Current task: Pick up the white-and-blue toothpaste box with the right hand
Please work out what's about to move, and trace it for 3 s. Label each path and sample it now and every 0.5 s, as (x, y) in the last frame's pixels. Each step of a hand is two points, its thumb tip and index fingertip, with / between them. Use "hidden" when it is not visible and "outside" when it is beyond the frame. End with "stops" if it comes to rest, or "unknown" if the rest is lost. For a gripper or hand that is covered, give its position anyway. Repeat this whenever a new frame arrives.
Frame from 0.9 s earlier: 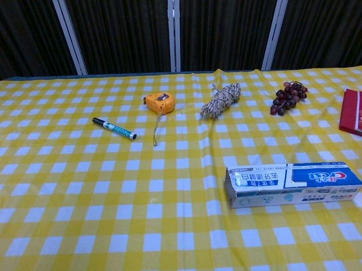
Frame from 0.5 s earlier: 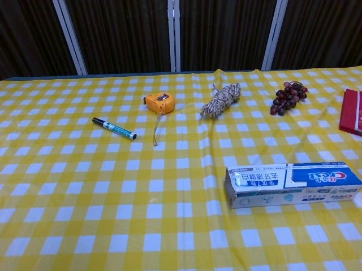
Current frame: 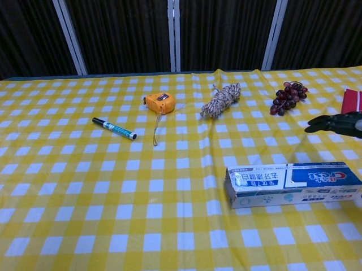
white-and-blue toothpaste box: (294, 185) (294, 185) (289, 143) (291, 93) (295, 39) (310, 22) (309, 45)
toothpaste tube: hidden hidden hidden hidden hidden (217, 98) (189, 108)
right robot hand: (361, 165)/(305, 130) (318, 191)/(283, 158) (310, 152)/(282, 122) (313, 96)/(283, 70) (321, 31)/(282, 16) outside (338, 41)/(304, 19)

